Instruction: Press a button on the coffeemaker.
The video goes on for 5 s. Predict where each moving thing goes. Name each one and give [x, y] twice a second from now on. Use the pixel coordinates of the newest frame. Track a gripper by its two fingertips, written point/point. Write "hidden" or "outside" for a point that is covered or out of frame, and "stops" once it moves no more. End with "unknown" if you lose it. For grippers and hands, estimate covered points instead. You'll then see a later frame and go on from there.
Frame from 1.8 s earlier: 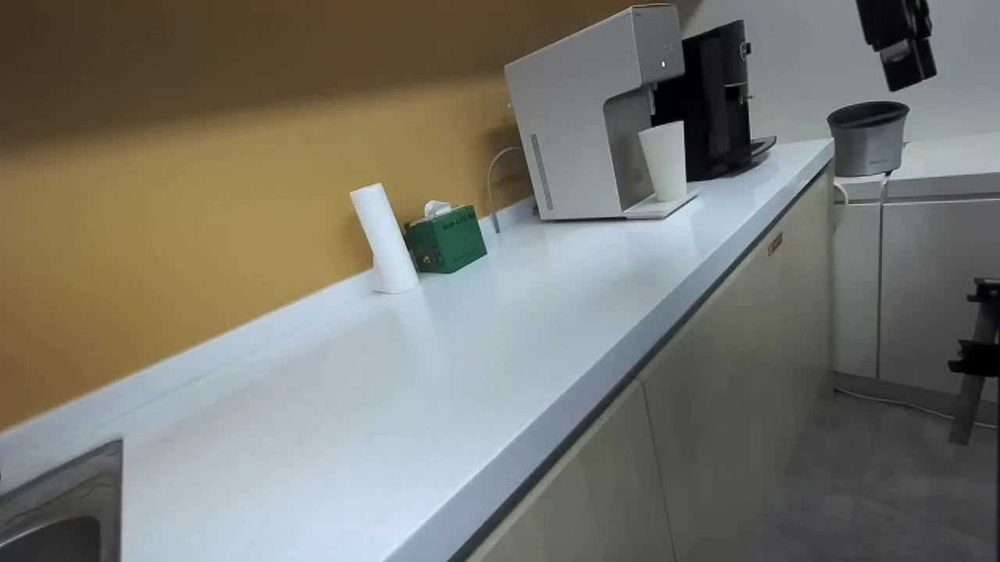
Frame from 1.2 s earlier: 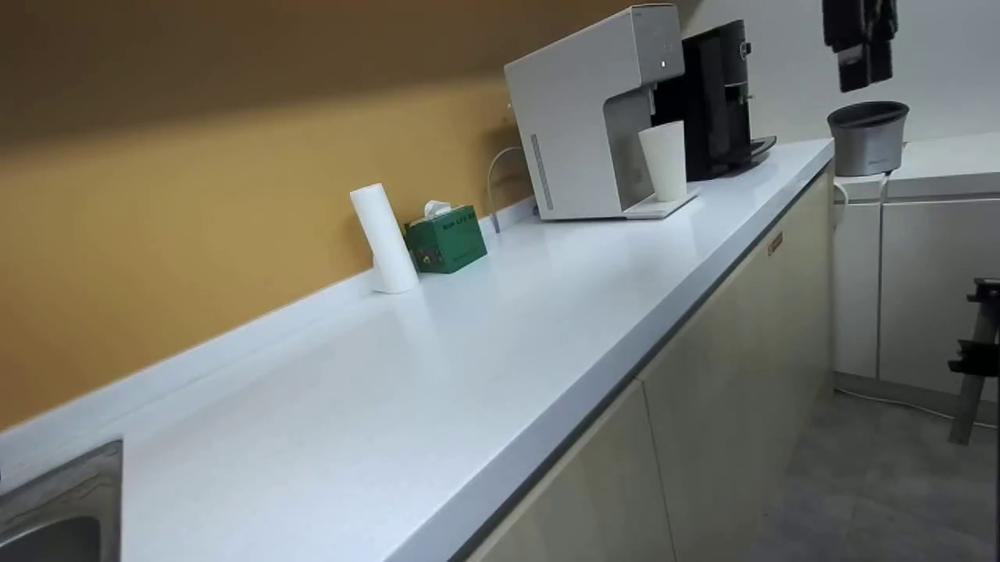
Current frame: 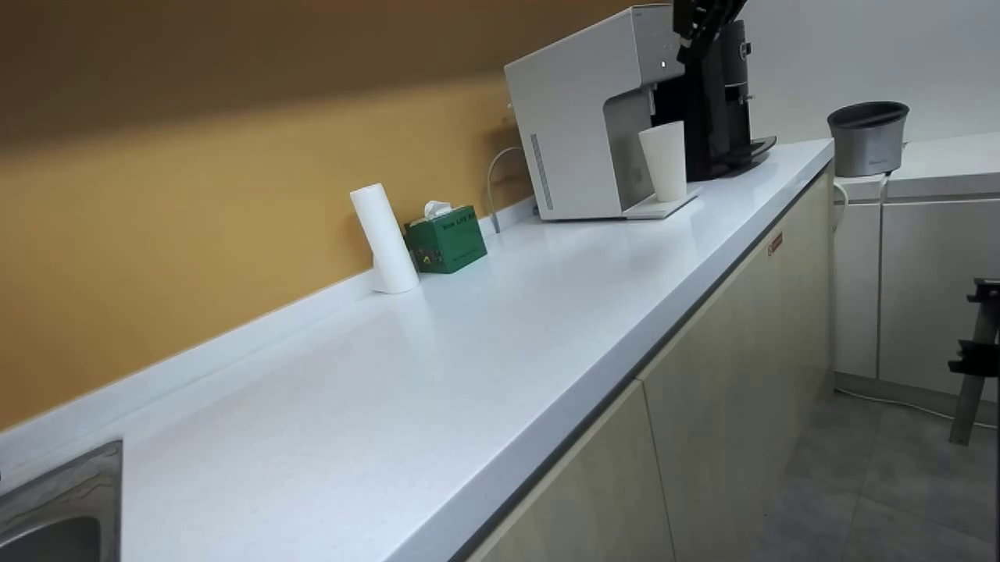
gripper: [697, 56]/[681, 62] [688, 60]/[686, 60] [695, 38]/[695, 39] [683, 38]/[682, 38] [672, 44]/[672, 44] [684, 47]/[683, 47] [682, 59]/[682, 59] [680, 61]/[679, 61] [675, 59]/[675, 59] [671, 67]/[671, 67] [669, 69]/[669, 69]

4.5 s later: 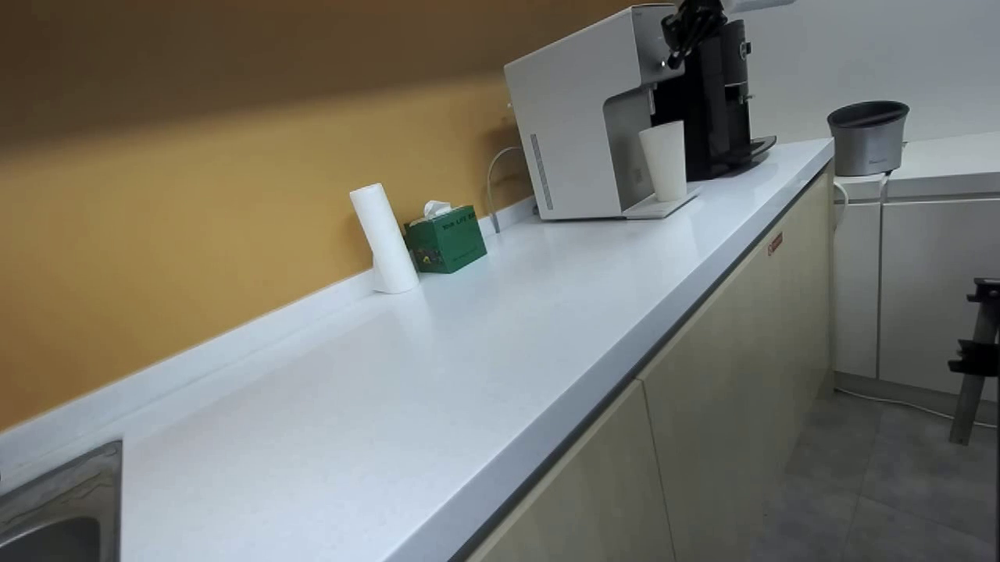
gripper: [671, 67]/[671, 67] [669, 69]/[669, 69] [668, 69]/[668, 69] [669, 69]/[668, 69] [669, 69]/[668, 69] [673, 61]/[672, 61] [674, 64]/[673, 64] [665, 66]/[664, 66] [665, 66]/[664, 66] [668, 66]/[668, 66] [700, 60]/[695, 63]

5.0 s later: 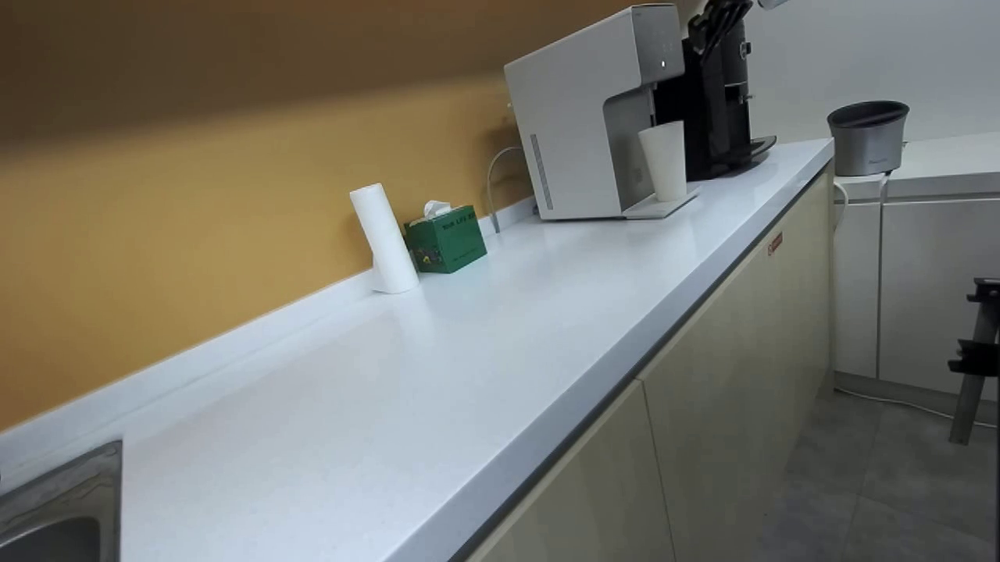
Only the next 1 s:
gripper: [700, 60]/[695, 63] [718, 41]/[697, 53] [721, 23]/[689, 38]

